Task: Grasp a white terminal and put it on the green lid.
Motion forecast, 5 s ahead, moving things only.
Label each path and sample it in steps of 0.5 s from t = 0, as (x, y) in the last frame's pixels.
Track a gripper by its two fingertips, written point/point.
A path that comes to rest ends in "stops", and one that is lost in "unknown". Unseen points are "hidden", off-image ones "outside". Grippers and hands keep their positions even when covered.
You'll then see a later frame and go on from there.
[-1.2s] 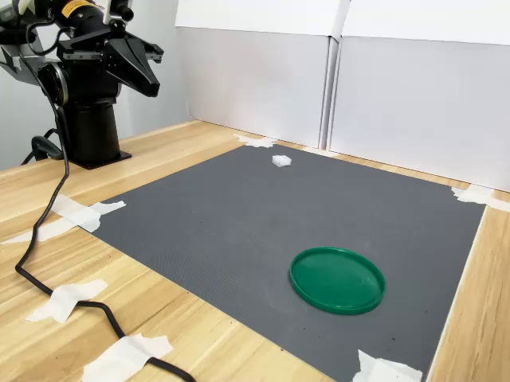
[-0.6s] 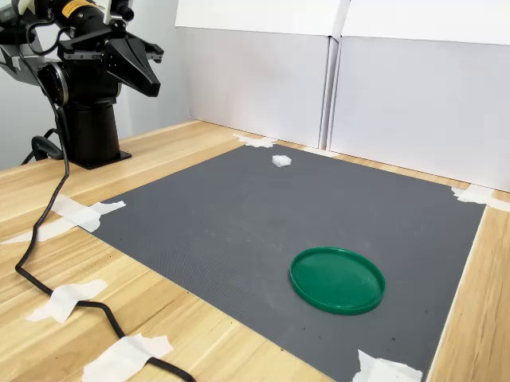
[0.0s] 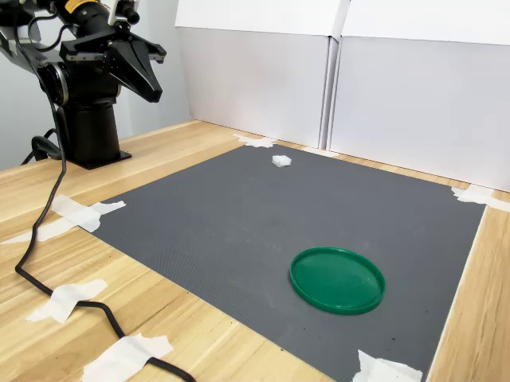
black robot gripper: (154, 101)/(159, 98) (175, 80)/(183, 76) (222, 86)/(220, 81) (276, 94)/(263, 88) (288, 120)/(270, 108) (287, 149)/(269, 134) (288, 161)/(270, 145) (290, 169)/(273, 154) (288, 169)/(275, 157) (290, 159)/(281, 151) (294, 158)/(290, 149)

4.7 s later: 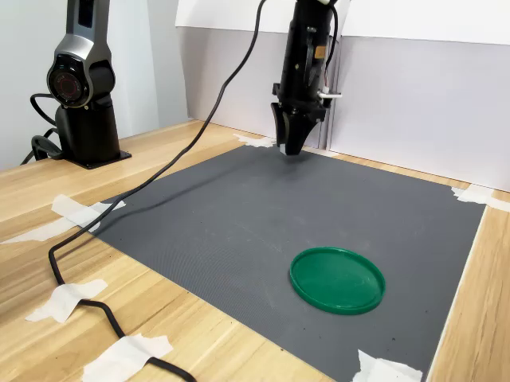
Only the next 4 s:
white terminal block: (288, 147) hidden (311, 194) (329, 243) (337, 272) (333, 271) stops
black robot gripper: (292, 154)/(284, 146) (296, 161)/(295, 152) (305, 205)/(310, 192) (323, 257)/(330, 241) (330, 289)/(339, 270) (324, 293)/(337, 265) (358, 141)/(367, 131) outside (174, 72)/(179, 70)

